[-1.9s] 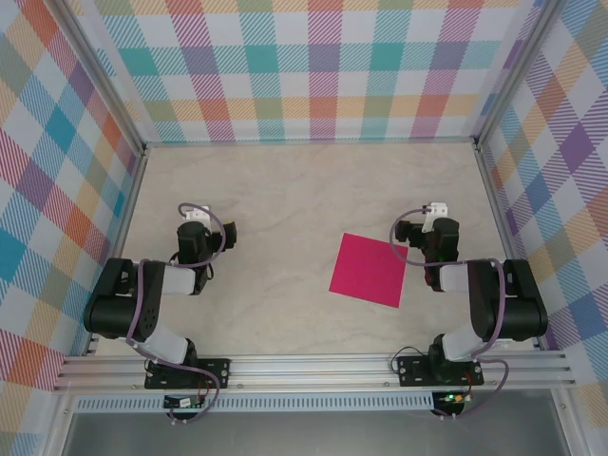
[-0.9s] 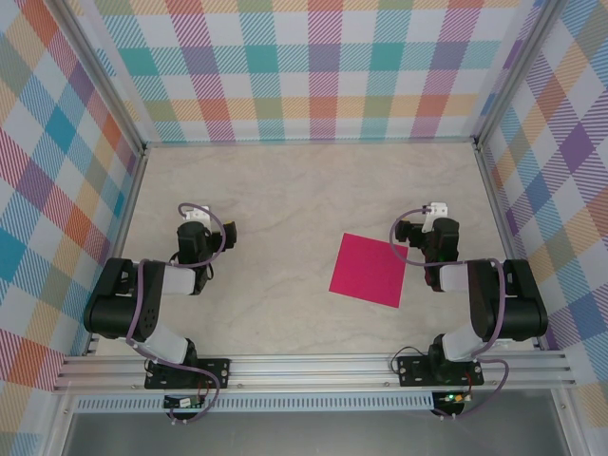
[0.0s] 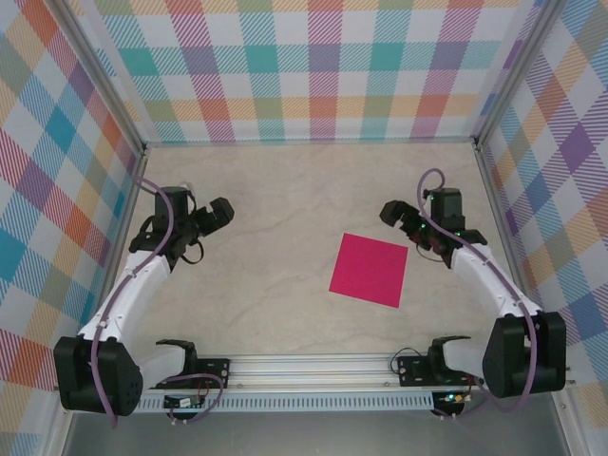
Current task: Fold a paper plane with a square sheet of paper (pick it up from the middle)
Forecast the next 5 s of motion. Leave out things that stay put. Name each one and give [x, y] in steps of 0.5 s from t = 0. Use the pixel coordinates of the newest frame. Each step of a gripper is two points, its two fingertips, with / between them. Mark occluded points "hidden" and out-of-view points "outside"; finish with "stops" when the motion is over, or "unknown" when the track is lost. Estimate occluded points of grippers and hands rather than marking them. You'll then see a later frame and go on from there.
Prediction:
red square paper: [369, 270] [369, 270] [366, 268] [352, 266] [339, 265] [331, 264] [331, 264] [331, 264] [332, 265] [326, 262] [308, 258]
robot's left gripper: [197, 224]/[225, 208] [203, 236]/[231, 221] [205, 238]/[233, 223] [207, 241]/[234, 225] [207, 249]/[234, 232] [206, 249]/[234, 232] [206, 250]/[234, 233] [206, 250]/[234, 234] [206, 251]/[234, 234] [213, 252]/[239, 236] [249, 270]/[267, 255]
robot's right gripper: [385, 212]/[409, 228] [358, 242]/[383, 260] [348, 250]/[375, 266] [310, 267]/[338, 264] [318, 249]/[351, 254] [318, 255]/[349, 262] [320, 260]/[350, 266] [323, 262]/[351, 267] [325, 263]/[352, 268] [335, 261]/[344, 263] [303, 251]/[310, 254]

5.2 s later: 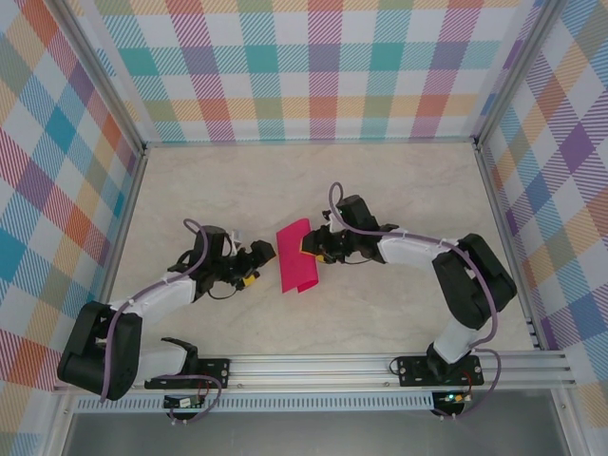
red square paper: [297, 256] [300, 253] [302, 251] [306, 252] [315, 256] [327, 260] [335, 264] [337, 267] stops
robot's left gripper: [259, 274]/[276, 256] [280, 257]/[287, 246] [287, 249]/[290, 245] [291, 249]/[291, 249] [299, 253]/[299, 253] [308, 255]/[308, 255] [325, 263]/[325, 263] [327, 271]/[327, 271] [325, 273]/[327, 271] [312, 270]/[319, 267] [312, 265]/[320, 262]
robot's right gripper: [300, 249]/[307, 253] [301, 241]/[306, 247] [301, 244]/[306, 250] [303, 244]/[309, 251] [310, 247]/[327, 258] [326, 255]/[353, 264] [335, 253]/[362, 261] [337, 267]/[357, 272] [342, 269]/[355, 271] stops

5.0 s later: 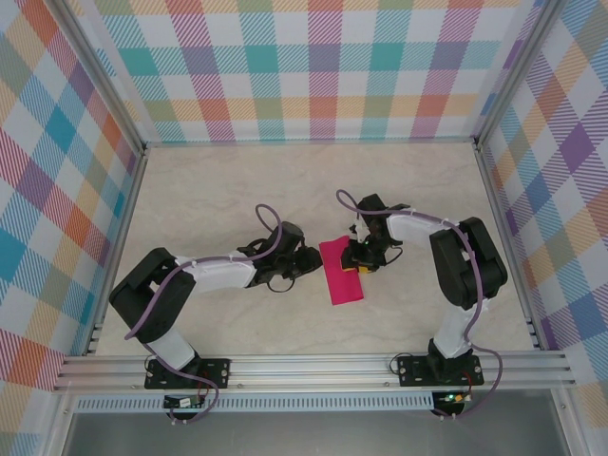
robot's left gripper: [312, 265]/[320, 262] [312, 265]/[320, 261] [313, 264]/[320, 261] [312, 265]/[320, 262] [329, 264]/[331, 263] [334, 263]/[335, 263] [332, 267]/[332, 267] stops
robot's right gripper: [345, 269]/[356, 271] [346, 268]/[356, 271] [347, 269]/[356, 271] [347, 269]/[356, 271] [347, 268]/[357, 271] [347, 268]/[356, 271] [347, 269]/[357, 271] [345, 255]/[364, 260] [342, 250]/[345, 251] [338, 265]/[338, 265] [348, 264]/[348, 264]

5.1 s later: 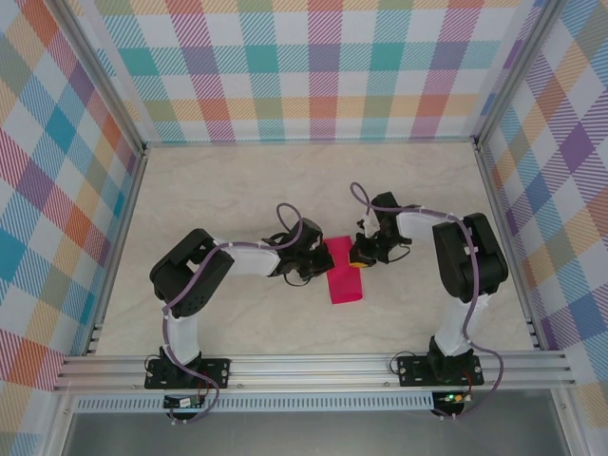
robot's right gripper: [351, 263]/[351, 263] [361, 242]/[361, 242] [341, 252]/[341, 252] [356, 245]/[356, 245] [342, 240]/[342, 240] [349, 241]/[349, 241] [357, 237]/[357, 237] [347, 270]/[347, 270] [354, 283]/[354, 283] [368, 291]/[368, 291] [353, 282]/[353, 282]

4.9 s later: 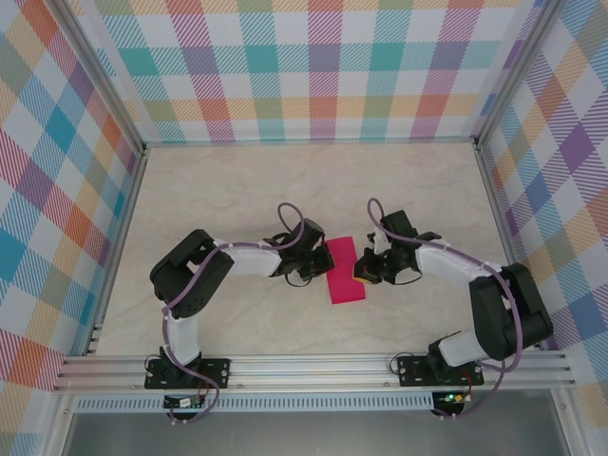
red square paper: [344, 270] [344, 270] [344, 270] [334, 272] [328, 273] [317, 272] [293, 264] [294, 264] [303, 266] stops
robot's left gripper: [329, 269]/[329, 269] [329, 269]/[329, 269] [329, 269]/[329, 269] [315, 264]/[324, 263] [275, 259]/[290, 254] [264, 270]/[280, 263] [255, 276]/[271, 269] [258, 272]/[272, 264] [275, 269]/[288, 261] [303, 279]/[306, 277] [305, 277]/[305, 277]
robot's right gripper: [354, 277]/[354, 277] [361, 293]/[361, 294] [375, 297]/[377, 298] [350, 275]/[365, 280] [335, 277]/[344, 280] [314, 284]/[322, 286] [288, 269]/[295, 272] [294, 240]/[300, 241] [300, 240]/[306, 241] [323, 253]/[328, 254] [315, 270]/[315, 270]

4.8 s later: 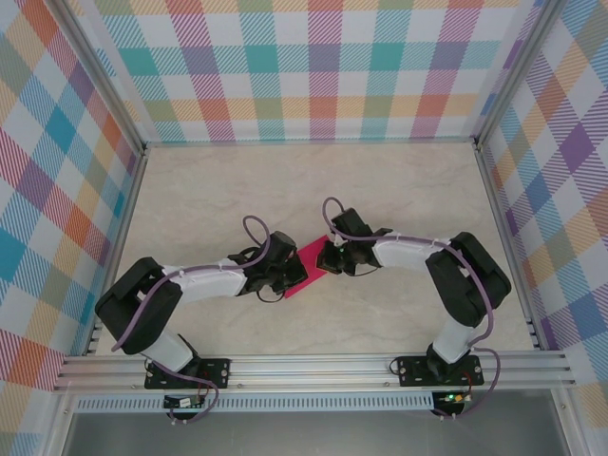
robot's right gripper: [318, 266]/[318, 266] [313, 272]/[313, 272] [312, 274]/[312, 274] [313, 275]/[313, 275] [315, 276]/[315, 276] [345, 257]/[345, 257] [326, 259]/[326, 259] [321, 270]/[321, 270] [325, 275]/[325, 275] stops

